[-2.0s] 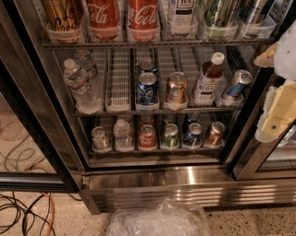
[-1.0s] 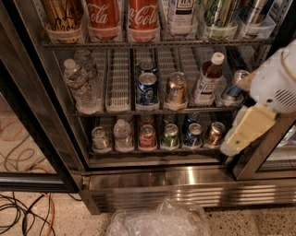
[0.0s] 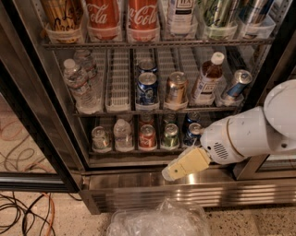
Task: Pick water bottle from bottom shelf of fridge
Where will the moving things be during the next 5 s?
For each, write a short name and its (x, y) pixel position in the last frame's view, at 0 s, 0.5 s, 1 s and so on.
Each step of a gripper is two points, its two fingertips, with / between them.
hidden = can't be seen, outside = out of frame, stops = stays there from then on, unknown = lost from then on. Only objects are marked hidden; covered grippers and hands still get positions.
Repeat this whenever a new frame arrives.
robot gripper: (165, 176)/(199, 132) (162, 174)/(197, 134) (147, 175)/(184, 140) (134, 175)/(172, 142) (126, 164)/(167, 135) (120, 158)/(163, 130) (117, 159)/(161, 133) (97, 171)/(144, 143) (79, 177)/(128, 150) (84, 172)/(134, 148) (85, 169)/(135, 147)

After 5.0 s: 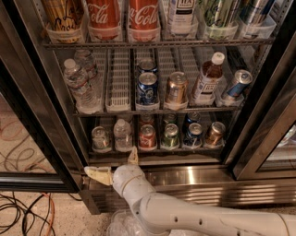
robot gripper: (85, 169)/(135, 147) (87, 163)/(137, 145) (89, 158)/(139, 143) (91, 153)/(139, 142) (93, 151)/(136, 142) (96, 150)/(133, 143) (98, 149)/(129, 143) (100, 148)/(130, 142) (104, 147)/(132, 141) (108, 143)/(135, 139) (110, 141)/(135, 137)

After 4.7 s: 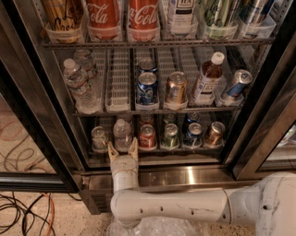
robot gripper: (110, 142)/(136, 138) (110, 141)/(135, 136) (111, 137)/(136, 133) (111, 136)/(134, 131) (111, 135)/(133, 131) (112, 135)/(132, 131) (112, 134)/(132, 130) (111, 133)/(132, 130) (111, 133)/(133, 130) (111, 132)/(133, 130) (113, 134)/(135, 133)

